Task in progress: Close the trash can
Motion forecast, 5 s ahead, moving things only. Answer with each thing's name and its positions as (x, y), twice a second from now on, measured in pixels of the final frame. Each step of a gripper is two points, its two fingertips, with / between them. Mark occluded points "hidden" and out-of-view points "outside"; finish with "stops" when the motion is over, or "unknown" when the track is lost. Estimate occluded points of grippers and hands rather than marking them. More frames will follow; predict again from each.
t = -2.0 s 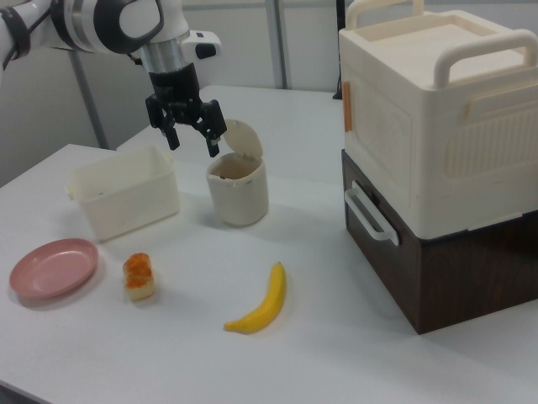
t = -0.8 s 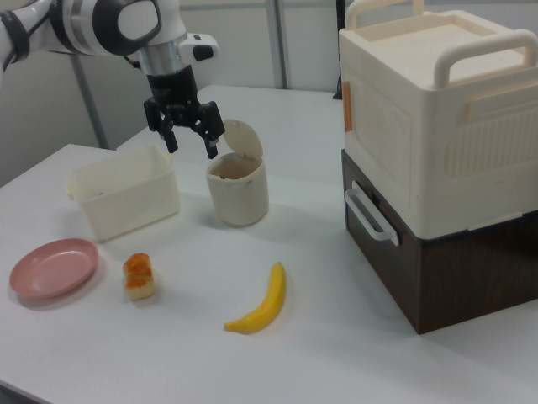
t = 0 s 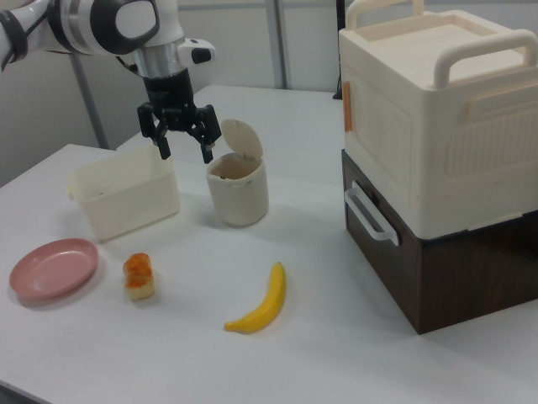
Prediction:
small white trash can: (239, 178) (239, 178) (239, 178) (239, 178) (239, 178) (239, 178) (239, 178) (239, 179) (239, 180) (238, 183) (238, 189)
gripper: (209, 161)/(170, 157) (209, 160)/(171, 156) (210, 161)/(175, 157) (220, 182)/(210, 181) (237, 162)/(237, 162) (257, 127)/(257, 127) (251, 110)/(251, 110) (253, 118)/(253, 118) (250, 121)/(250, 121) (249, 140)/(249, 140) (234, 152)/(233, 152)

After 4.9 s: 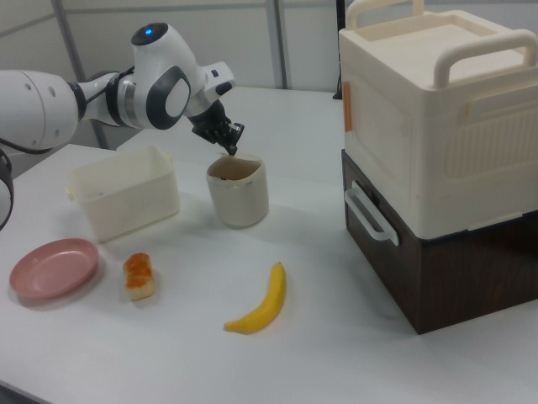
small white trash can: (238, 189) (238, 190) (238, 190) (238, 190) (239, 189) (241, 187) (243, 185) (243, 184) (243, 182) (242, 177) (241, 173)
gripper: (235, 151)/(235, 151) (232, 168)/(232, 168) (232, 178)/(231, 178) (232, 178)/(232, 178) (235, 176)/(234, 175) (238, 173)/(237, 173) (239, 172)/(238, 172) (239, 172)/(238, 172) (239, 172)/(238, 172) (243, 171)/(234, 170) (247, 108)/(215, 105)

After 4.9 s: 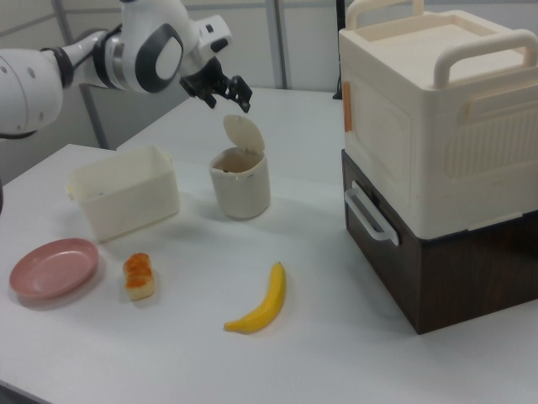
small white trash can: (241, 173) (241, 173) (241, 173) (241, 173) (241, 173) (241, 173) (241, 174) (241, 174) (242, 178) (242, 183) (242, 184)
gripper: (247, 109)/(217, 106) (248, 115)/(218, 111) (248, 107)/(224, 104) (250, 111)/(238, 110) (248, 103)/(245, 103) (253, 106)/(251, 106) (256, 120)/(254, 120) (252, 122)/(251, 122) (250, 137)/(248, 137) (247, 148)/(245, 147) (243, 162)/(241, 161)

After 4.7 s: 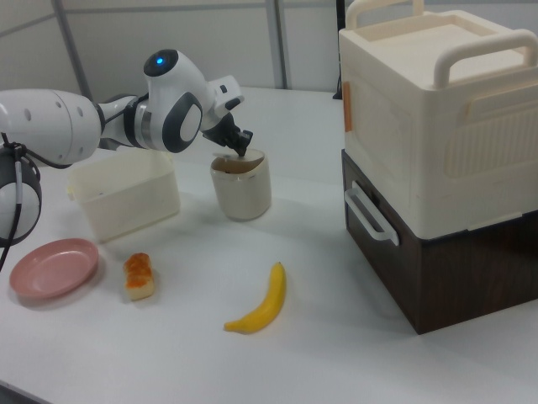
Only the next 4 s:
gripper: (244, 152)/(243, 152) (242, 163)/(241, 163) (242, 165)/(240, 165) (241, 155)/(238, 155) (245, 143)/(226, 139) (239, 145)/(207, 139) (221, 152)/(189, 146) (209, 143)/(176, 136) (199, 148)/(165, 139)

